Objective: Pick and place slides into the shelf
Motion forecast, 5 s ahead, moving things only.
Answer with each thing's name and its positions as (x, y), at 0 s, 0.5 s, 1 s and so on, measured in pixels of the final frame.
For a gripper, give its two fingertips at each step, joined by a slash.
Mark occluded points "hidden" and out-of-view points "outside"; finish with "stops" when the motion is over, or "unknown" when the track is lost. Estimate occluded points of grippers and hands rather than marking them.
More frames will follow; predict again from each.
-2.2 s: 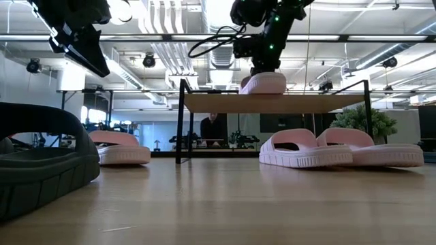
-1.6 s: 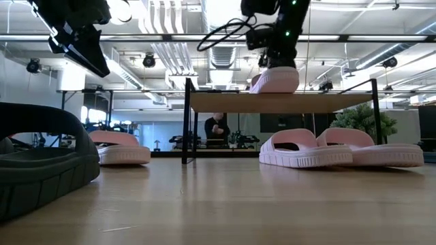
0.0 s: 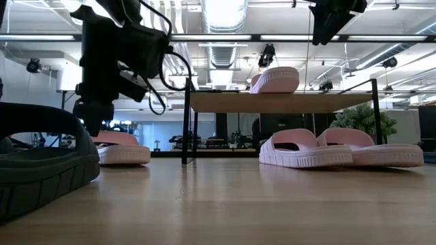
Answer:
pink slide sandal: (116, 149) (113, 149) (116, 148) (144, 92) (173, 36) (231, 29) (281, 43) (307, 53) (306, 67) (302, 69) (312, 78)
robot's left gripper: (98, 132)/(97, 137) (111, 131)/(110, 138) (119, 137)/(119, 138) (118, 92)/(118, 92) (173, 22)/(173, 22) (230, 30)/(230, 30) (274, 40)/(274, 40) (296, 40)/(296, 40) (292, 66)/(292, 66) (287, 62)/(287, 62) (289, 57)/(296, 59)
robot's right gripper: (315, 45)/(323, 45) (315, 45)/(323, 45) (315, 45)/(323, 45) (315, 45)/(323, 45) (314, 13)/(325, 16) outside/(332, 3) outside outside outside outside outside

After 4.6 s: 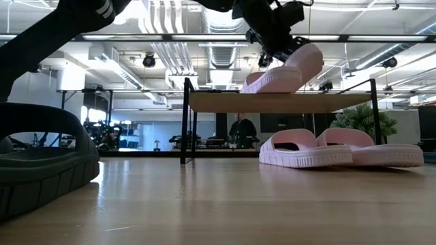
pink slide sandal: (272, 81) (272, 81) (272, 81) (272, 81) (272, 81) (272, 81) (271, 81) (269, 82) (263, 82) (260, 81) (260, 81)
pink slide sandal: (302, 69) (315, 80) (315, 81) (315, 82) (315, 82) (315, 82) (313, 82) (311, 82) (304, 83) stops
robot's left gripper: (289, 59)/(289, 59) (288, 56)/(296, 59) (257, 57)/(263, 60) (229, 64)/(234, 61) (233, 65)/(234, 65) (237, 83)/(237, 83) (244, 87)/(244, 87) (234, 87)/(234, 87) (233, 86)/(233, 86) (230, 87)/(230, 87) (245, 65)/(245, 65)
robot's right gripper: outside outside (344, 18)/(355, 24) (362, 57)/(362, 57) (348, 72)/(348, 72) (331, 89)/(331, 89) (325, 89)/(326, 89) (328, 90)/(328, 90) (315, 89)/(316, 89) (317, 90)/(317, 90) (321, 91)/(322, 91)

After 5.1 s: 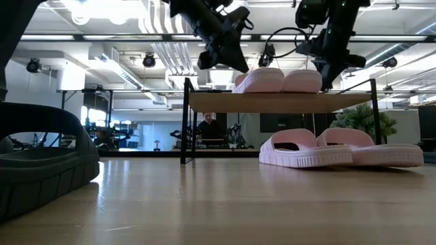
pink slide sandal: (260, 81) (260, 81) (252, 83) stops
robot's left gripper: (247, 68)/(247, 68) (253, 79)/(253, 79) (253, 79)/(253, 79) (253, 68)/(253, 68) (225, 76)/(225, 76) (218, 92)/(218, 92) (227, 89)/(227, 89) (234, 85)/(234, 85) (226, 86)/(226, 86) (227, 84)/(227, 84) (222, 87)/(222, 87)
robot's right gripper: (320, 90)/(320, 90) (317, 79)/(317, 79) (322, 80)/(322, 80) (322, 74)/(322, 74) (273, 58)/(273, 58) (270, 73)/(271, 74) (263, 83)/(263, 83) (263, 81)/(264, 81) (304, 73)/(304, 73) (310, 96)/(310, 96) (304, 91)/(304, 91)

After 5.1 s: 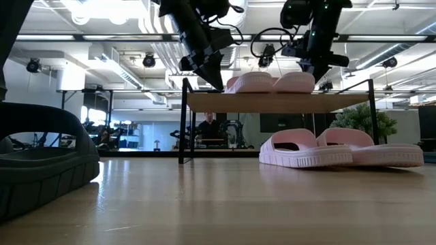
robot's left gripper: (222, 87)/(222, 87) (229, 88)/(229, 88) (209, 83)/(209, 83) (219, 50)/(219, 50) (183, 62)/(183, 62) (83, 54)/(83, 54) outside outside outside outside outside
robot's right gripper: (306, 90)/(306, 90) (316, 77)/(316, 77) (339, 70)/(339, 70) (369, 68)/(369, 68) (403, 68)/(403, 68) (375, 61)/(375, 61) (375, 70)/(383, 78) (400, 69)/(406, 76) (405, 73)/(408, 79) (408, 76)/(410, 80) (405, 78)/(407, 81)

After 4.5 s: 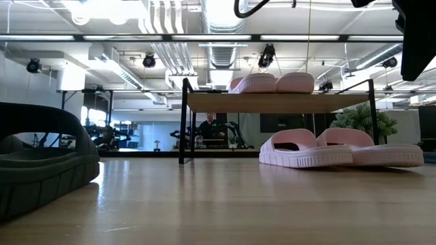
black slide sandal: (7, 152) (7, 152) (7, 152) (7, 152) (7, 152) (8, 151) (9, 151) (11, 150) (18, 129) (48, 80) (141, 61)
robot's left gripper: outside outside outside outside outside outside outside outside outside (54, 49)/(54, 49) (178, 61)/(178, 61)
robot's right gripper: (408, 76)/(410, 80) (405, 78)/(407, 81) (405, 77)/(410, 80) (377, 49)/(387, 56) (381, 55)/(390, 61) (391, 72)/(399, 75) (400, 83)/(407, 84) (399, 82)/(406, 83) (399, 82)/(406, 83) (398, 81)/(406, 82) (363, 27)/(375, 39)

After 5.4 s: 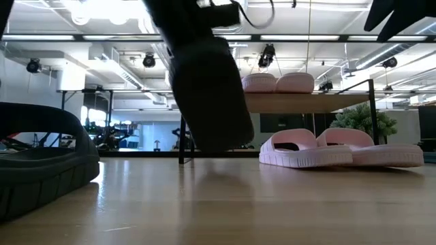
black slide sandal: (211, 94) (195, 129) (198, 148) (198, 152) stops
black slide sandal: (35, 162) (35, 162) (35, 162) (35, 162) (35, 162) (35, 162) (35, 162) (35, 162) (35, 159) (38, 130) (41, 95)
robot's left gripper: (221, 96)/(221, 96) (212, 120)/(212, 120) (210, 119)/(210, 125) (191, 65)/(192, 63) outside (6, 44)/outside (6, 64)/outside (14, 102)/outside (36, 116)/(22, 125) (43, 135)/(40, 139) (128, 52)/(128, 52)
robot's right gripper: (368, 32)/(379, 42) (372, 44)/(383, 52) (376, 48)/(387, 56) stops

